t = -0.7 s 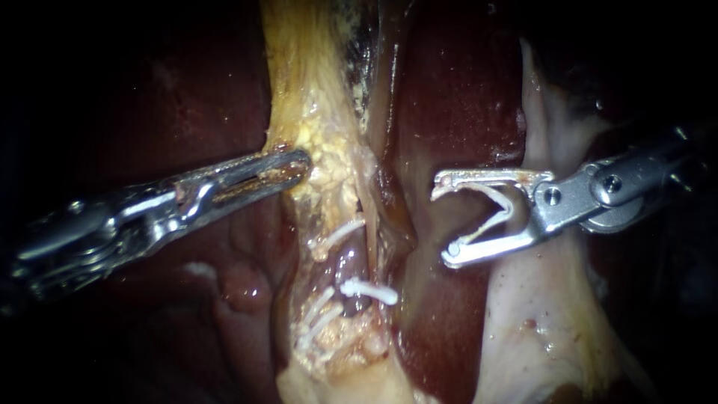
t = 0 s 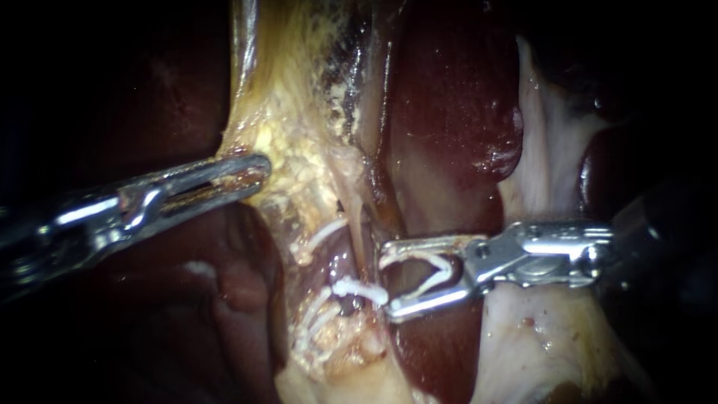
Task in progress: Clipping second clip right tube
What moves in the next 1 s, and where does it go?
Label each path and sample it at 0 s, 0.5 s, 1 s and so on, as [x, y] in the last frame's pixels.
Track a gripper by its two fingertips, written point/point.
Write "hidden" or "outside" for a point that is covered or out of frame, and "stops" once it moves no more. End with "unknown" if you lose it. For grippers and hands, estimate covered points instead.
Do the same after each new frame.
white surgical clip: [418, 278] [392, 268] [365, 271]
right gripper: [381, 249]/[388, 314] [362, 243]/[361, 295] [333, 258]/[334, 288]

